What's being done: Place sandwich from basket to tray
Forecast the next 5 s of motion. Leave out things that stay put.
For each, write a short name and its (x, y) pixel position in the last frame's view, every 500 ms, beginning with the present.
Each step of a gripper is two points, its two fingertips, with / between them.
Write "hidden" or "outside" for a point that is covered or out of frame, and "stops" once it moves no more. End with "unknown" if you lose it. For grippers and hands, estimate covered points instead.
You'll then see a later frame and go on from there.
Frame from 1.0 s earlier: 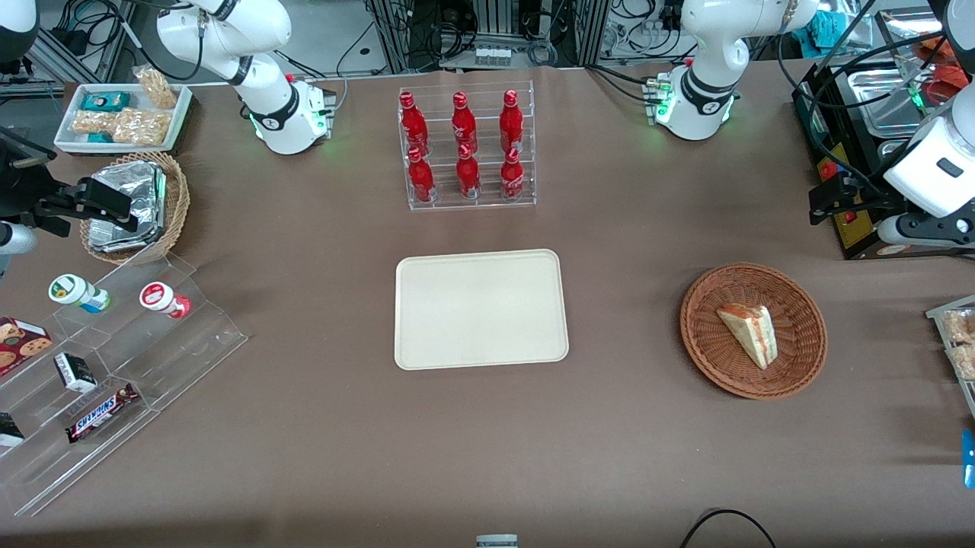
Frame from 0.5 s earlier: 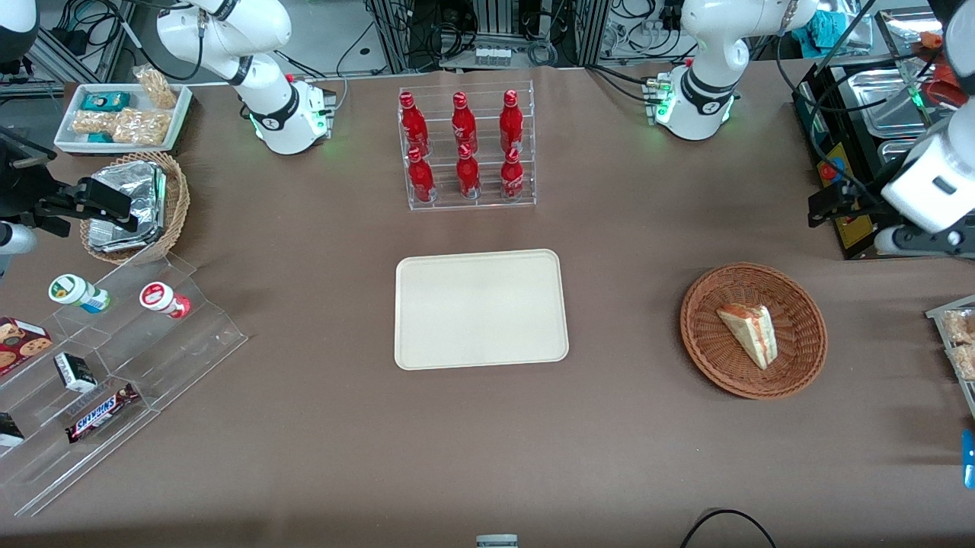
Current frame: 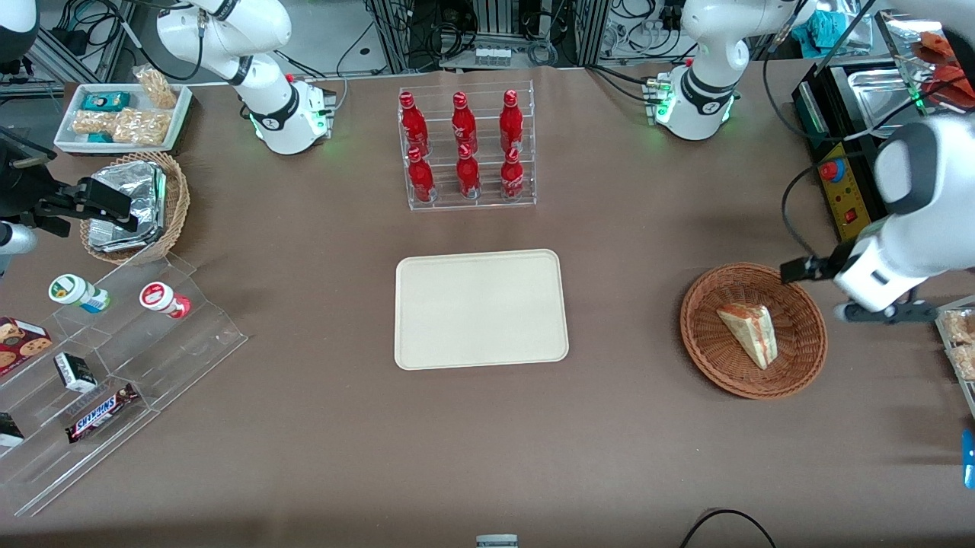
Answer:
triangular sandwich: (750, 332) (750, 332) (750, 332) (750, 333) (755, 336) (688, 334) (568, 329) (534, 324) (503, 320) (472, 315) (472, 310)
gripper: (784, 281)/(834, 280) (758, 310)/(797, 297) (757, 331)/(781, 302) (730, 330)/(755, 308) (749, 324)/(757, 319) (686, 309)/(695, 309) (568, 299)/(575, 299) (487, 296)/(493, 296) (463, 289)/(470, 289) (468, 289)/(474, 289) (462, 283)/(480, 282)

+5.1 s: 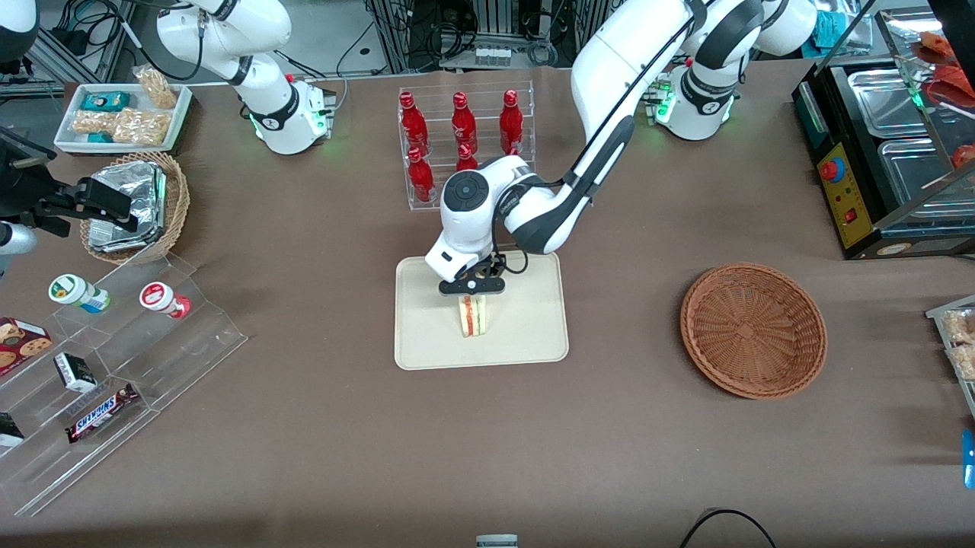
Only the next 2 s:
gripper: (460, 282)/(485, 281) (477, 283)/(521, 275) (553, 292)/(598, 279) (676, 264)/(729, 261) (761, 222)/(820, 223)

